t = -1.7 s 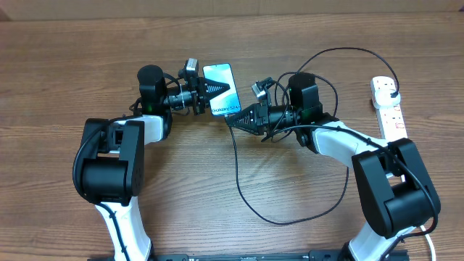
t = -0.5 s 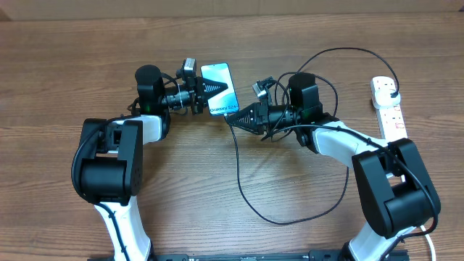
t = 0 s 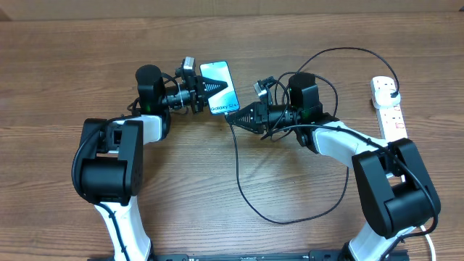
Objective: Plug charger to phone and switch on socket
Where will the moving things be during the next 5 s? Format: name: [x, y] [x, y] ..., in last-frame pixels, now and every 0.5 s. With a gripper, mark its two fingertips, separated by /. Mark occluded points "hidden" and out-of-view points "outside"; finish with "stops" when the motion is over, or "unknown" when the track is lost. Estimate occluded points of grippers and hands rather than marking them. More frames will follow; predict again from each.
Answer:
blue-screen Galaxy phone: [220, 88] [222, 87] [223, 88] [223, 90] [221, 90] [216, 89] [207, 88] [193, 85] [186, 83] stops
robot's left gripper: [227, 86]/[227, 86] [230, 86]/[230, 85] [231, 87]/[231, 87] [231, 89]/[231, 89] [230, 88]/[230, 88] [223, 89]/[223, 88] [203, 82]/[203, 82] [193, 81]/[193, 81] stops
robot's right gripper: [230, 119]/[230, 119] [230, 119]/[230, 119] [230, 120]/[230, 120] [230, 120]/[230, 120] [230, 118]/[230, 118] [242, 103]/[244, 109] [214, 136]/[225, 138] [214, 134]/[227, 130] [213, 138]/[226, 133] [218, 139]/[218, 139] [218, 129]/[218, 129]

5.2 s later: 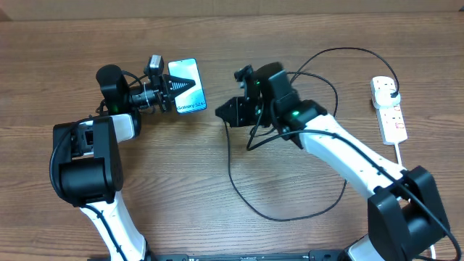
blue-screen Galaxy phone: [187, 86] [196, 82] [181, 78] [182, 78] [182, 78] [182, 78] [186, 78] [197, 73] stops
robot's left gripper: [195, 84]/[195, 84] [202, 80]/[202, 80] [189, 75]/[189, 75] [189, 75]/[189, 75] [189, 75]/[189, 75] [189, 76]/[189, 75] [193, 79]/[193, 79] [208, 71]/[208, 71] [205, 66]/[205, 66] stops
robot's right gripper: [218, 112]/[218, 112] [222, 129]/[234, 130] [216, 130]/[245, 120] [222, 128]/[239, 121] [226, 125]/[234, 122] [227, 126]/[227, 126] [222, 123]/[222, 123] [217, 128]/[217, 128] [211, 111]/[211, 111] [211, 107]/[211, 107] [218, 100]/[218, 100]

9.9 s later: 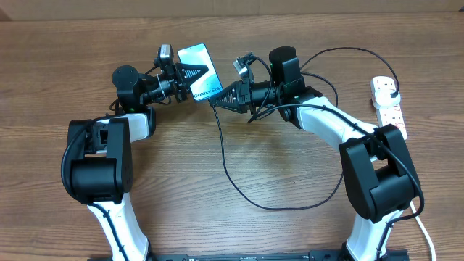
blue-screen Galaxy phone: [200, 73] [201, 74] [203, 75] [211, 84] [228, 105] [227, 120] [218, 120] stops
black charger cable: [304, 126] [304, 127] [304, 127] [305, 130] [307, 137] stops
robot's left gripper: [208, 70]/[208, 70] [208, 70]/[208, 70] [212, 74]/[212, 74] [216, 82]/[216, 81] [237, 106]/[238, 105] [231, 121]/[232, 120] [219, 122]/[223, 120] [213, 122]/[220, 120] [204, 124]/[216, 121] [186, 130]/[205, 123] [172, 131]/[201, 121]
robot's right gripper: [213, 101]/[213, 101] [213, 100]/[213, 100] [213, 97]/[218, 101] [237, 94]/[247, 99] [255, 107]/[278, 104] [258, 110]/[282, 108] [259, 110]/[284, 107] [259, 112]/[284, 109] [260, 113]/[285, 110] [304, 99]/[333, 107] [394, 79]/[419, 101]

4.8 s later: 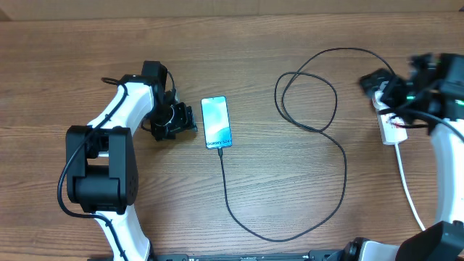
robot's left gripper: [176, 137]/[197, 129] [175, 120]/[206, 112] [176, 125]/[208, 117] [176, 125]/[208, 117] [177, 123]/[208, 116] stops
robot's right gripper: [367, 81]/[393, 99] [397, 83]/[420, 105] [405, 89]/[405, 89] [390, 85]/[407, 105] [432, 86]/[446, 105] [421, 106]/[421, 106] [401, 106]/[401, 106] [403, 105]/[403, 105] [399, 107]/[399, 107] [397, 108]/[397, 108] [395, 109]/[395, 109]

